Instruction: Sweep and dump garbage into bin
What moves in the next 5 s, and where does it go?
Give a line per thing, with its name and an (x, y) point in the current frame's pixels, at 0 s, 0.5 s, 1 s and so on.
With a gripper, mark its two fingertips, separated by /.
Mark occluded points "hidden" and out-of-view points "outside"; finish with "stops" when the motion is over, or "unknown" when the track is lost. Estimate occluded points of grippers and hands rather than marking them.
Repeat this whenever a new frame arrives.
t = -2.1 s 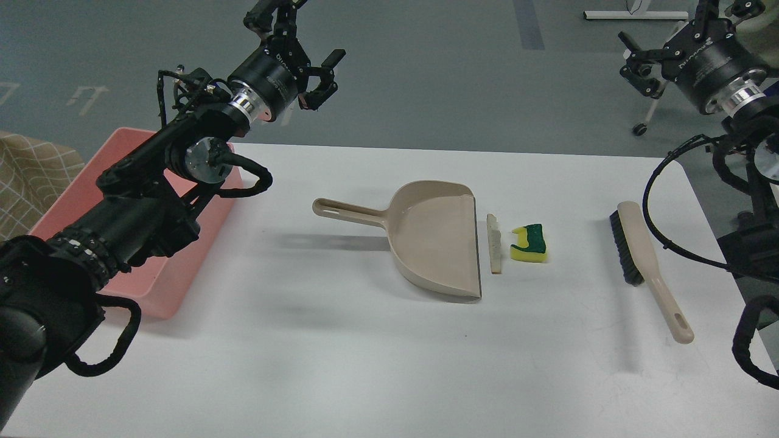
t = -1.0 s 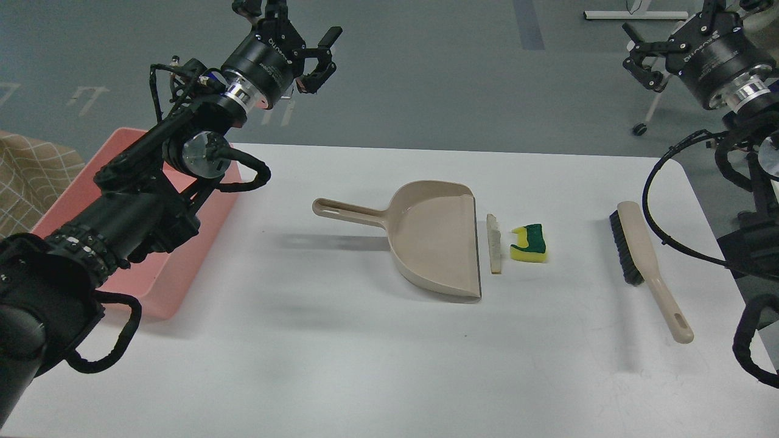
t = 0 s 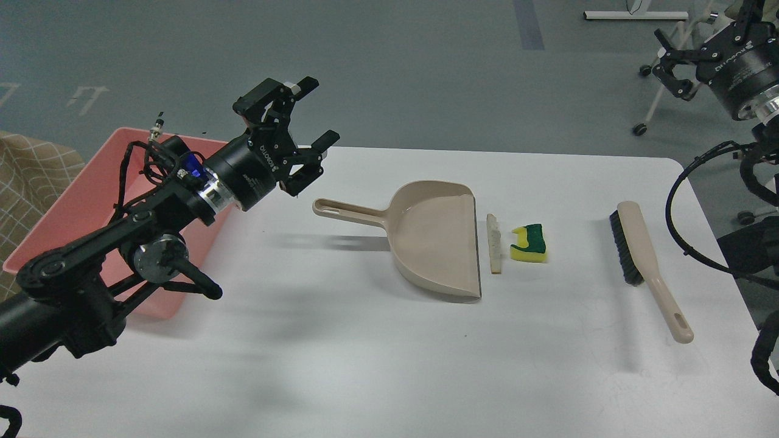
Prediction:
robot's left gripper: (314, 87)/(333, 134) (329, 189)/(329, 223) (331, 200)/(328, 232) (329, 188)/(327, 210) (334, 187)/(332, 208) (336, 189)/(335, 204) (339, 190)/(338, 207) (342, 186)/(341, 209) (345, 194)/(345, 205) (350, 199)/(350, 201) (335, 191)/(334, 193)
robot's right gripper: outside/(666, 25) outside/(672, 25) outside/(672, 27) outside/(671, 30) outside/(672, 33) outside/(672, 35) outside/(673, 35) outside/(674, 35) outside/(675, 35) outside/(675, 34) outside/(731, 47)

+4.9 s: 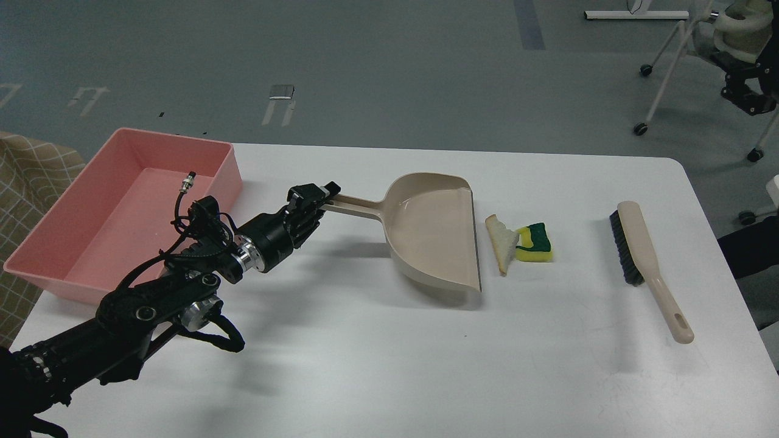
beige dustpan: (420, 227) (419, 230) (418, 233) (416, 236) (413, 236) (411, 240) (409, 240) (408, 240) (405, 237) (401, 202) (317, 126)
beige hand brush with black bristles: (644, 262) (644, 262) (644, 262) (644, 262) (644, 262) (644, 263) (600, 257) (530, 247) (449, 240) (526, 191) (602, 208)
yellow and green sponge: (533, 242) (533, 242) (533, 242) (533, 242) (533, 242) (533, 242) (520, 243) (497, 243) (422, 242) (420, 195) (346, 126)
triangular bread slice: (502, 243) (502, 243) (502, 243) (502, 243) (502, 243) (502, 243) (490, 245) (472, 247) (400, 251) (392, 220) (314, 151)
robot's left gripper: (335, 191)/(334, 193) (334, 194)/(334, 195) (333, 195)/(333, 196) (332, 201)/(332, 201) (330, 201)/(329, 202) (328, 204)/(328, 204) (326, 204)/(326, 205) (325, 204)/(325, 205) (324, 203)/(323, 204) (308, 179)/(308, 180) (209, 121)/(210, 122)
robot's right gripper: outside/(720, 48) (724, 80)/(745, 121) (665, 234)/(714, 244) (666, 292)/(704, 300) (648, 300)/(677, 307) (656, 303)/(658, 303) (633, 297)/(633, 297) (547, 286)/(547, 286) (460, 281)/(460, 281) (541, 232)/(541, 232) (608, 247)/(608, 247)

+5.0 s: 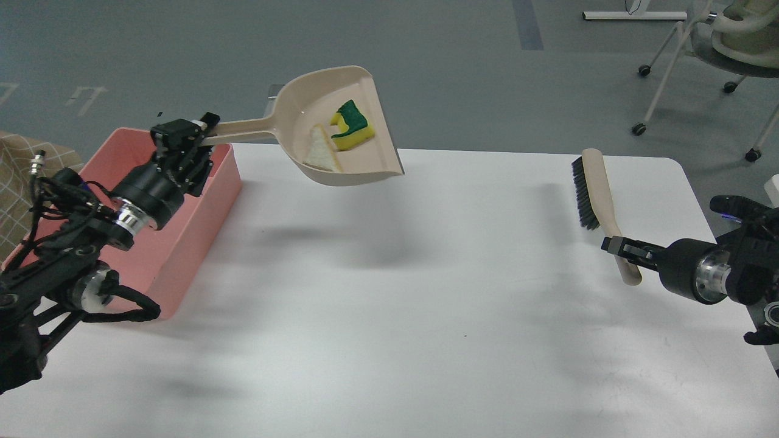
beige dustpan: (324, 127) (122, 122) (56, 156) (68, 168) (113, 72) (200, 19) (345, 125) (461, 216) (452, 226) (452, 230) (452, 232)
beige hand brush with black bristles: (601, 208) (623, 193) (627, 184) (635, 177) (662, 183) (692, 200) (686, 214) (673, 229) (658, 234) (653, 239) (650, 242)
yellow and green sponge: (352, 125) (172, 133) (100, 164) (170, 208) (173, 205) stops
triangular bread slice: (320, 151) (139, 147) (70, 181) (126, 209) (163, 216) (189, 219) (188, 220) (187, 220) (187, 220) hidden hidden
robot's left gripper: (216, 122)/(217, 124) outside outside outside outside outside (345, 125)/(345, 127) (373, 183)/(373, 186) (366, 180)/(361, 209) (330, 170)/(325, 204) (300, 154)/(298, 190)
robot's right gripper: (607, 246)/(607, 246) (627, 234)/(627, 234) (631, 222)/(631, 222) (637, 217)/(637, 217) (650, 218)/(650, 218) (701, 237)/(701, 237) (723, 246)/(723, 246) (682, 269)/(682, 269) (667, 276)/(667, 276) (659, 280)/(670, 283) (649, 276)/(677, 286)

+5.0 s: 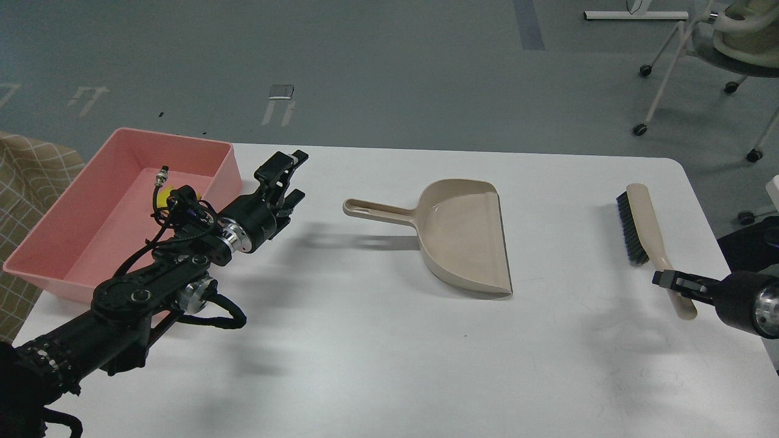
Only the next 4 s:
robot's left gripper: (302, 156)/(300, 191) (288, 141)/(289, 179) (287, 140)/(289, 177) (285, 139)/(288, 177) (285, 139)/(287, 177) (284, 139)/(287, 177) (268, 124)/(274, 165) (198, 37)/(229, 86) (175, 12)/(216, 62)
robot's right gripper: (649, 277)/(674, 286) (644, 274)/(684, 288) (646, 280)/(688, 296) (649, 282)/(694, 299) (660, 288)/(662, 289) (647, 284)/(691, 301) (682, 236)/(725, 258) (772, 51)/(770, 102) outside/(610, 54)

